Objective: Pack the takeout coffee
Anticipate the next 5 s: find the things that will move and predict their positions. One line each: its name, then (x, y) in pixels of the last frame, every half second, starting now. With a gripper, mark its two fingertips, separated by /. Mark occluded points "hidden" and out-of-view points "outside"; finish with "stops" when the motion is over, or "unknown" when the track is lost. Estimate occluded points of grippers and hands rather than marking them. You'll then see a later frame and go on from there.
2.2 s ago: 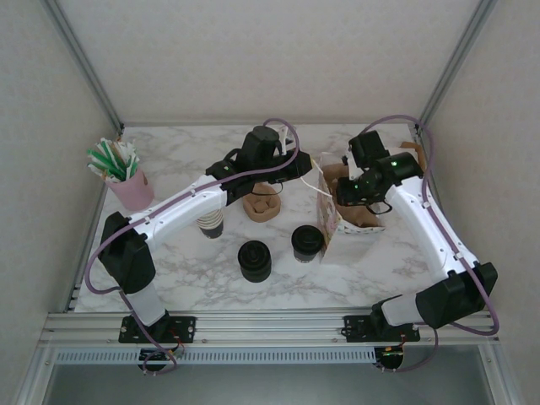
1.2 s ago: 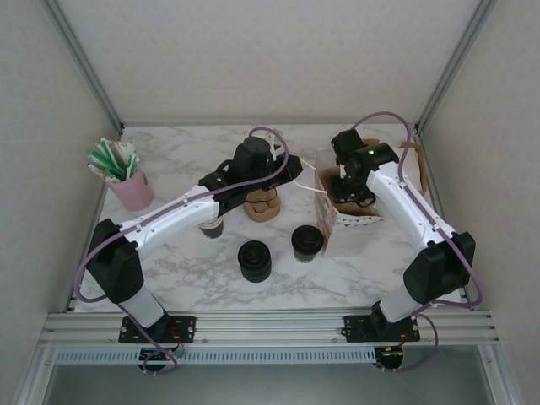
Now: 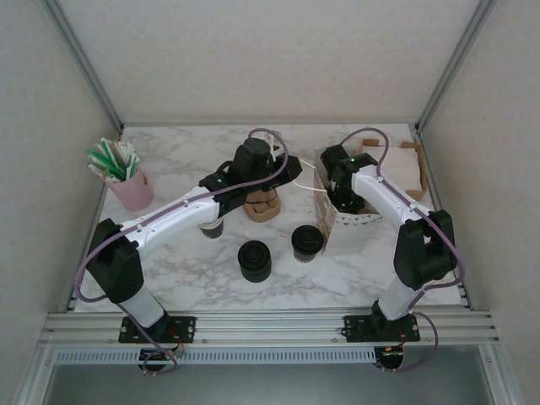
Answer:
patterned paper bag: (345, 202) (342, 200) (338, 196) (338, 194) (338, 192) (339, 192) stops
robot's left gripper: (300, 164)/(301, 164) (300, 165)/(301, 165) (302, 157)/(302, 157) (300, 156)/(301, 156) (300, 156)/(301, 156) (300, 150)/(304, 149) (293, 149)/(312, 141) (280, 139)/(304, 129) (257, 166)/(280, 158) (255, 193)/(276, 187) (257, 194)/(279, 188)
robot's right gripper: (336, 212)/(343, 211) (333, 217)/(340, 216) (330, 215)/(337, 214) (327, 213)/(336, 211) (326, 202)/(342, 200) (328, 185)/(352, 182) (336, 178)/(369, 176) (344, 180)/(379, 179) (354, 211)/(382, 213) (361, 223)/(377, 226) (357, 211)/(371, 213)

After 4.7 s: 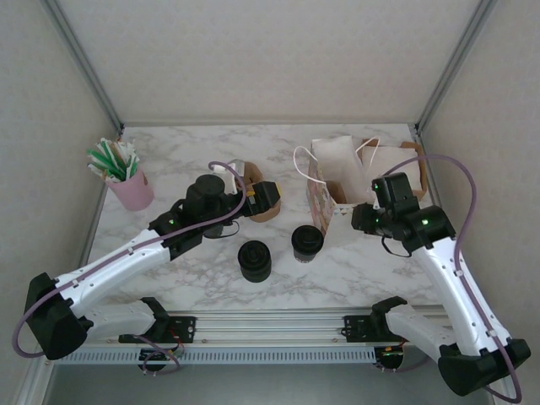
patterned paper bag: (340, 191) (338, 186) (335, 181) (335, 181) (335, 181) (335, 179) stops
brown pulp cup carrier: (340, 201) (337, 197) (335, 194) (334, 193) stops
robot's left gripper: (257, 194)/(278, 188) (256, 197)/(278, 192) (257, 196)/(278, 190) (259, 200)/(280, 194) (254, 201)/(277, 195) (250, 200)/(272, 194) (248, 199)/(271, 192) (247, 201)/(270, 195) (251, 203)/(274, 197) (271, 197)/(288, 193) (305, 204)/(316, 201)
robot's right gripper: (359, 217)/(373, 220) (355, 208)/(369, 211) (349, 205)/(364, 207) (346, 213)/(371, 218) (325, 236)/(350, 236) (307, 238)/(332, 233) (298, 242)/(324, 235) (292, 248)/(317, 240) (291, 258)/(316, 250) (315, 242)/(348, 237) (352, 225)/(390, 231)

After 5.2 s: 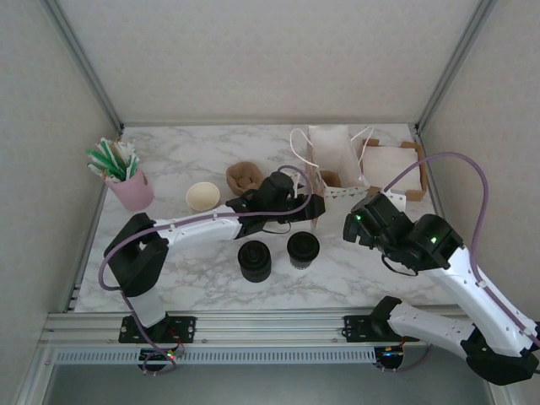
robot's left gripper: (314, 208)/(325, 206) (328, 208)/(338, 206) (330, 208)/(342, 206) (297, 204)/(317, 201) (247, 197)/(269, 190) (233, 199)/(254, 191) (231, 199)/(252, 190) (235, 199)/(255, 190) stops
robot's right gripper: (355, 224)/(392, 232) (353, 225)/(390, 233) (349, 226)/(385, 234) (336, 227)/(371, 228) (310, 232)/(339, 226) (294, 239)/(320, 226) (290, 245)/(316, 230) (290, 246)/(316, 231) (290, 250)/(316, 235) stops

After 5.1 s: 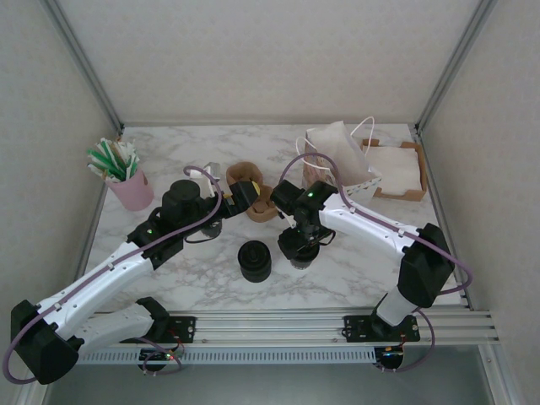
patterned paper bag: (338, 175) (338, 175) (338, 175) (338, 175) (338, 175) (338, 175) (338, 175) (338, 175) (338, 175) (335, 180) (329, 188)
black lidded coffee cup: (303, 250) (303, 249) (303, 249) (303, 248) (303, 248) (304, 248) (315, 235) (333, 212) (351, 190) (355, 178) (350, 172)
robot's left gripper: (238, 196)/(256, 187) (238, 196)/(256, 187) (238, 196)/(256, 187) (238, 196)/(257, 187) (238, 196)/(257, 187) (238, 195)/(257, 186) (242, 167)/(263, 159) (266, 155)/(283, 148) (297, 159)/(307, 155) (313, 165)/(313, 165) (311, 169)/(311, 169)
robot's right gripper: (292, 252)/(314, 238) (292, 251)/(314, 237) (292, 248)/(315, 235) (291, 247)/(314, 234) (292, 247)/(313, 235) (293, 247)/(312, 236) (299, 237)/(319, 228) (320, 216)/(343, 208) (350, 194)/(377, 188) (352, 173)/(381, 169) (350, 169)/(377, 165)

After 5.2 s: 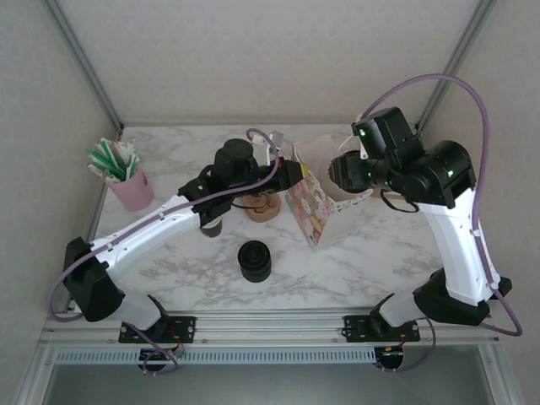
patterned paper bag: (327, 191) (325, 196) (322, 202) (321, 205) stops
black lidded coffee cup: (348, 170) (337, 173) (330, 180) (327, 192) (325, 200) (325, 204) (325, 207) (325, 210) (325, 212) stops
robot's left gripper: (306, 171)/(307, 171) (300, 180)/(301, 180) (297, 183)/(297, 183) (296, 188)/(296, 187) (291, 189)/(294, 189) (289, 189)/(291, 189) (288, 190)/(290, 189) (287, 189)/(289, 189) stops
robot's right gripper: (344, 169)/(370, 165) (328, 169)/(353, 165) (319, 171)/(344, 166) (317, 188)/(340, 182) (315, 195)/(338, 189) (314, 199)/(336, 193) (314, 203)/(336, 196) (316, 209)/(338, 202) (316, 212)/(337, 206) stops

